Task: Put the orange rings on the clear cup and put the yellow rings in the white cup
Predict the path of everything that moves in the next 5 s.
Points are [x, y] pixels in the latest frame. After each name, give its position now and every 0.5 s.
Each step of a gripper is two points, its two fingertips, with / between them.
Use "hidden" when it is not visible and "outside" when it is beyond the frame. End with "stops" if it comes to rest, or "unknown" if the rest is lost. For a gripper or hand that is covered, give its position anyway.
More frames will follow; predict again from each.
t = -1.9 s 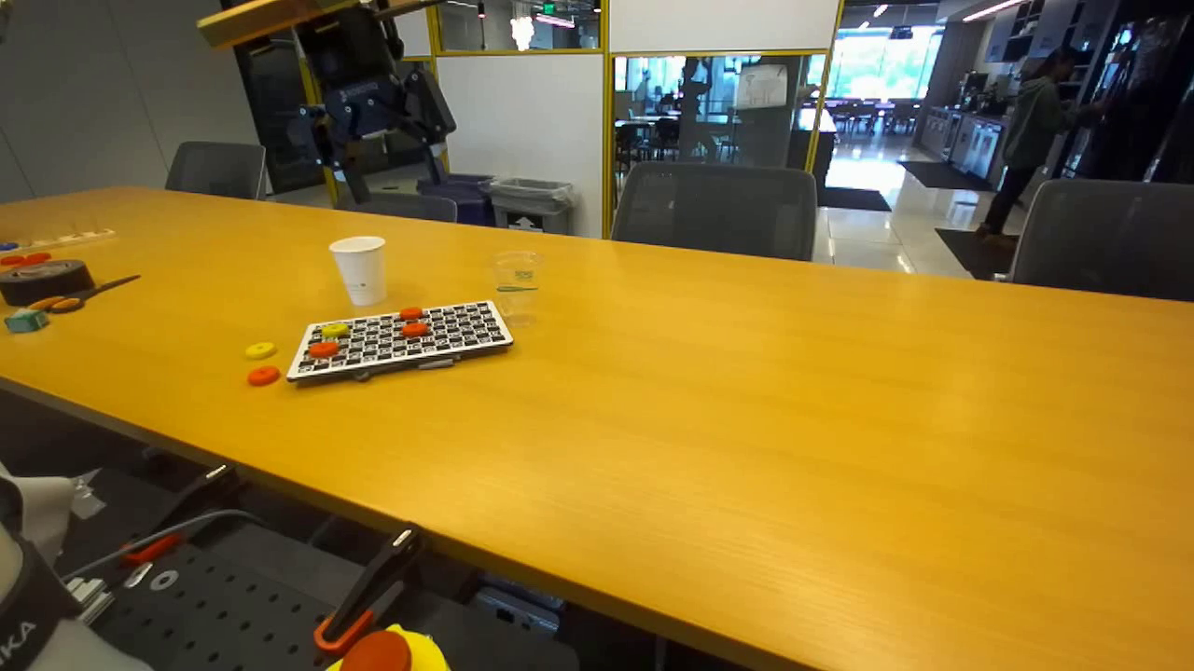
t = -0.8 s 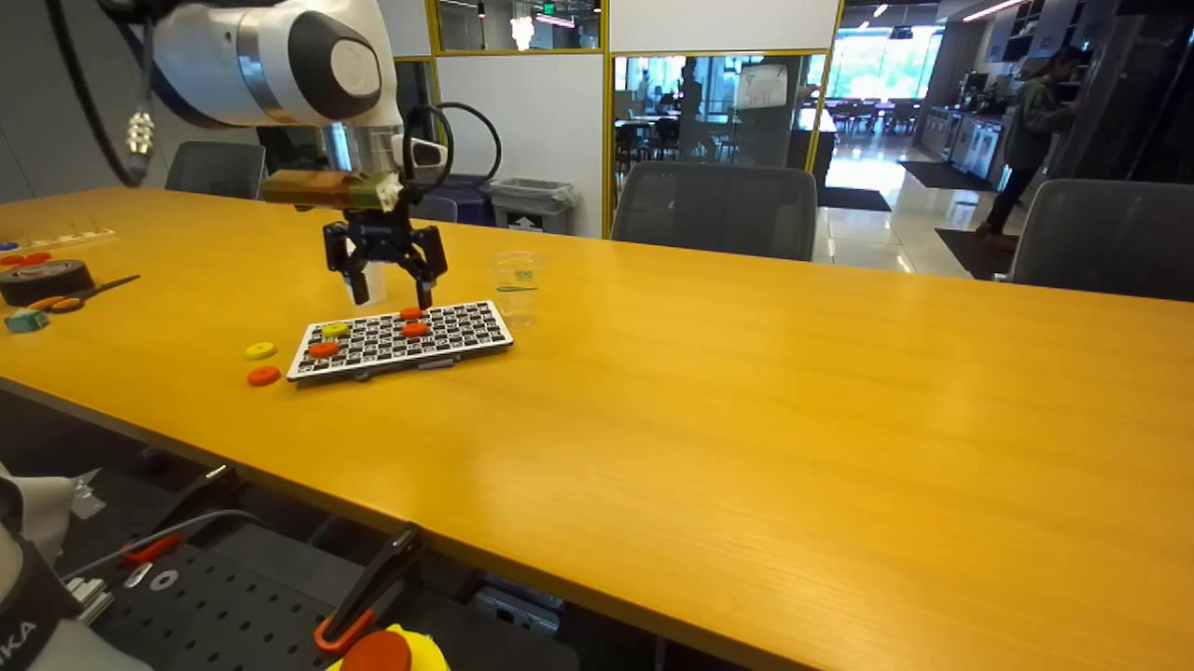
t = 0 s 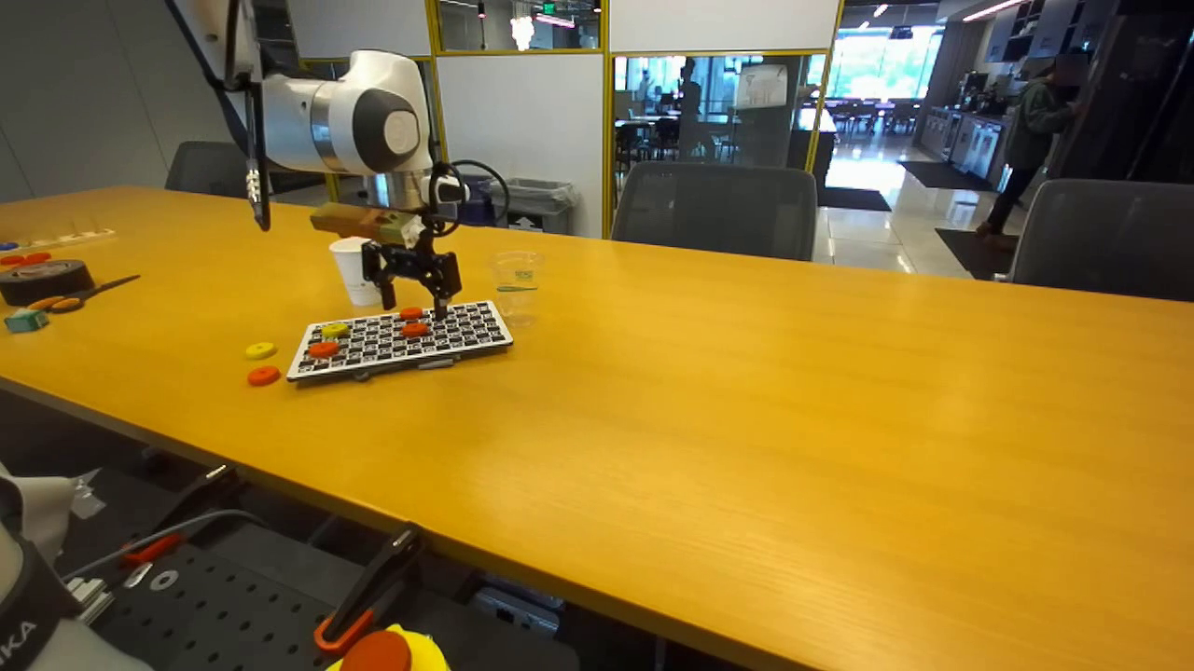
orange ring: [414, 330] [414, 330] [414, 330] [414, 330] [414, 330] [413, 315] [423, 279] [455, 250] [481, 259] [499, 283] [518, 308]
gripper: [440, 318]/[392, 309] [433, 328]/[388, 318] [427, 331]/[383, 322] [433, 331]/[390, 321] [430, 334]/[409, 329] [428, 326]/[409, 322] [434, 278]/[415, 275] [474, 254]/[455, 251] [502, 244]/[483, 241] [526, 265]/[507, 262] [540, 262]/[504, 257]

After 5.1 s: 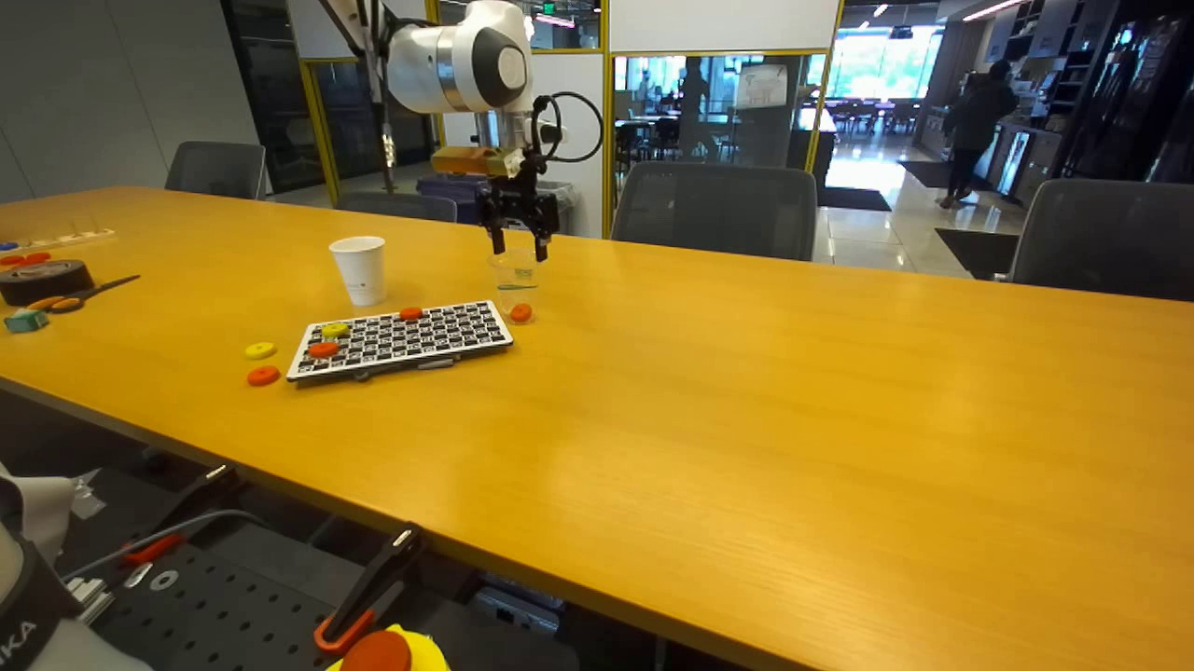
orange ring: [410, 313] [410, 313] [410, 313] [410, 313] [410, 313] [410, 313] [415, 312] [420, 294] [425, 258] [454, 247] [488, 240]
gripper: [541, 260]/[502, 255] [523, 243]/[480, 237] [417, 265]/[369, 258] [392, 302]/[343, 295] [418, 309]/[371, 305] [436, 311]/[390, 308] [435, 315]/[407, 313] [432, 312]/[411, 311] [438, 264]/[419, 263] [477, 226]/[458, 224] [516, 233]/[497, 231]

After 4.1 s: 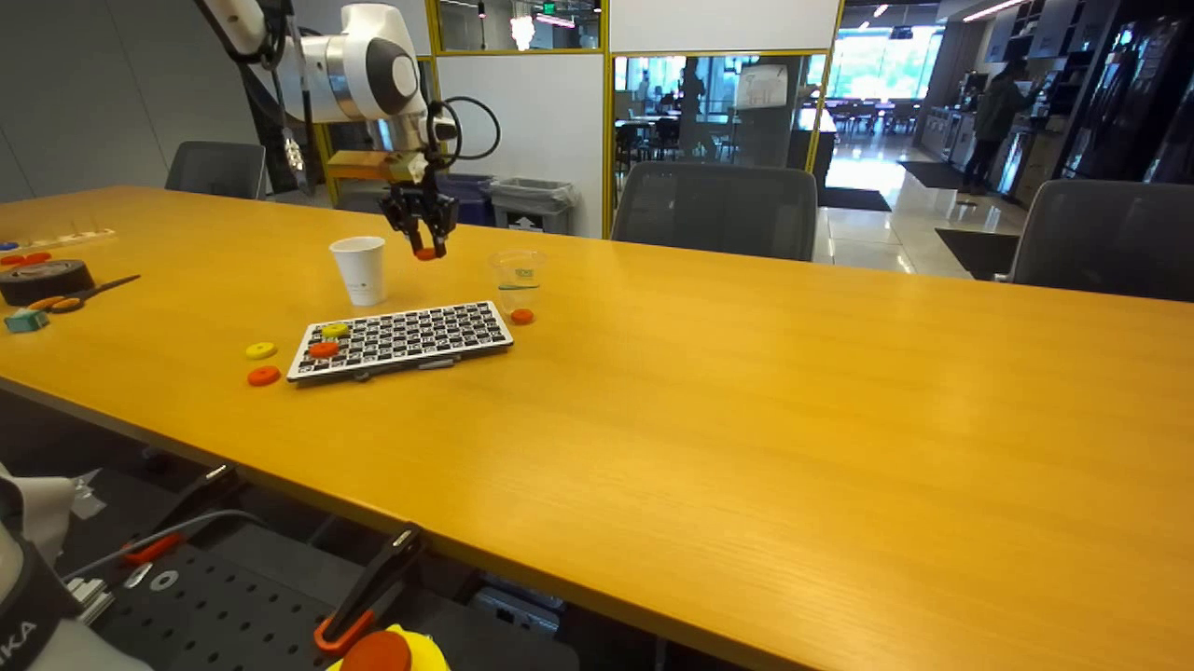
orange ring: [425, 254] [459, 247] [492, 240] [509, 249] [516, 294] [519, 311] stops
gripper: [441, 255]/[422, 254] [484, 226]/[465, 224] [518, 235]/[499, 233] [523, 245]/[504, 243] [534, 240]/[494, 236] [506, 247]/[464, 242] [402, 301]/[354, 296] [340, 346]/[290, 335] [341, 352]/[292, 339] [345, 350]/[297, 340] [348, 349]/[302, 341]

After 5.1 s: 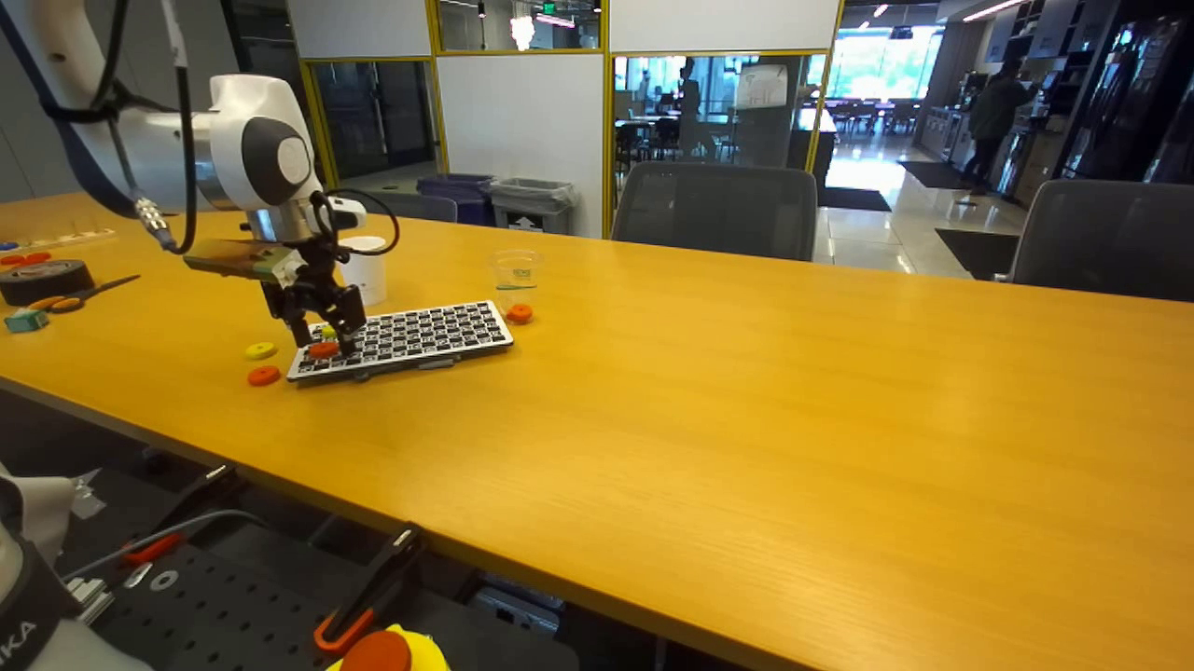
orange ring: [323, 349] [337, 337] [351, 326] [397, 268] [456, 244] [490, 245] [501, 248] [509, 250] [522, 287] [528, 308] [528, 308]
gripper: [348, 351]/[305, 343] [347, 350]/[325, 347] [364, 333]/[342, 330] [409, 269]/[389, 267] [476, 240]/[455, 238] [507, 252]/[487, 250] [517, 251]/[496, 250] [524, 253]/[504, 252] [535, 251]/[499, 249] [532, 241]/[487, 238] [445, 270]/[396, 266]

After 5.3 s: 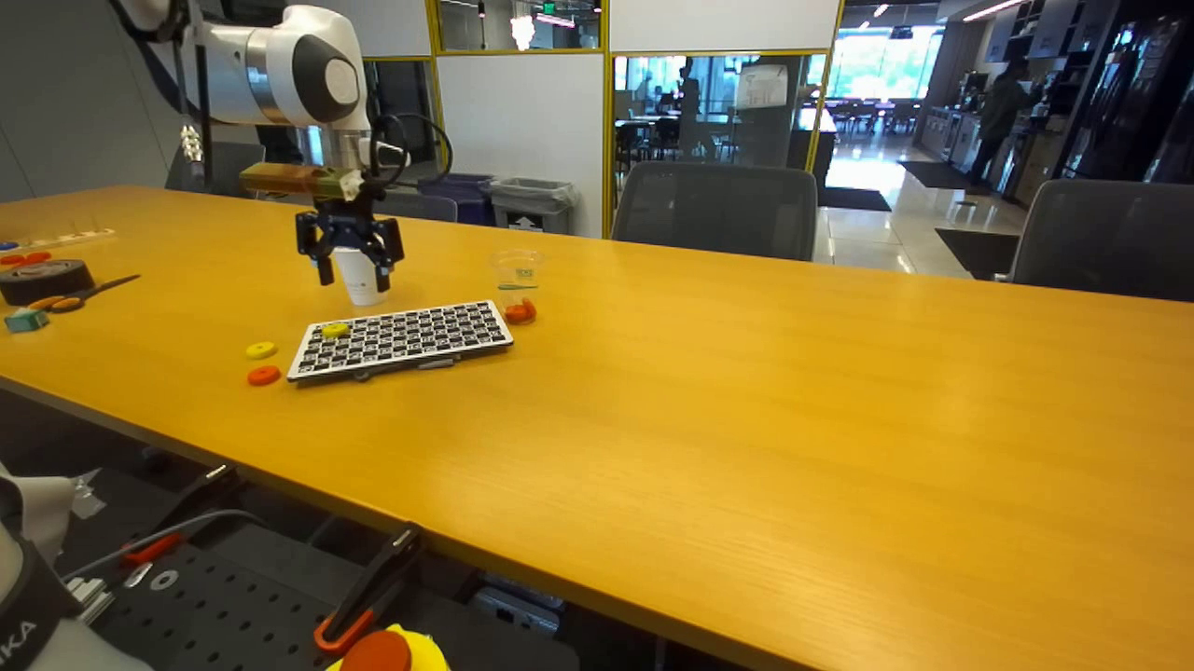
yellow ring: [334, 330] [334, 330] [334, 330] [334, 330] [334, 330] [335, 330] [341, 318] [349, 299] [353, 273] [345, 236] [342, 227]
gripper: [383, 290]/[331, 284] [361, 315]/[308, 309] [358, 328]/[306, 321] [350, 332]/[300, 326] [358, 332]/[309, 327] [366, 333]/[326, 330] [357, 331]/[334, 329] [364, 312]/[344, 313] [373, 268]/[354, 270] [360, 227]/[340, 230] [360, 222]/[340, 225]

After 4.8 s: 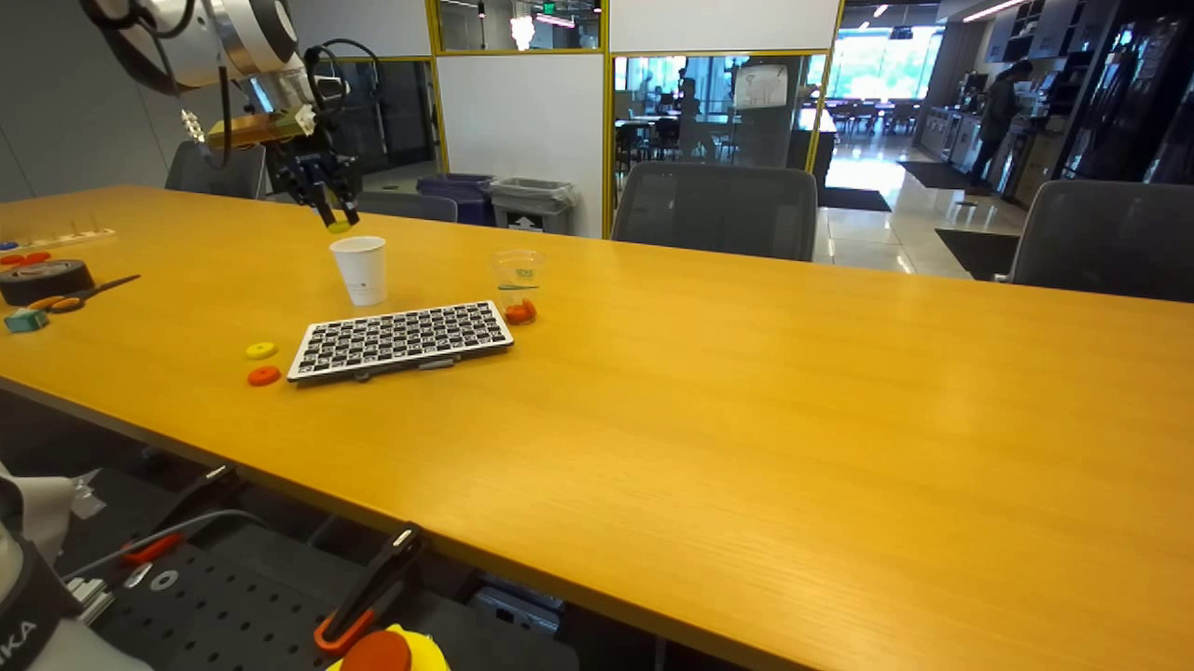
gripper: [356, 221]/[335, 224] [369, 222]/[349, 226] [376, 229]/[356, 232] [377, 233]/[349, 236] [383, 223]/[337, 229] [362, 245]/[313, 250] [310, 305]/[254, 305] [294, 338]/[237, 334] [286, 342]/[228, 338] [282, 346]/[224, 342] [287, 348]/[234, 344]

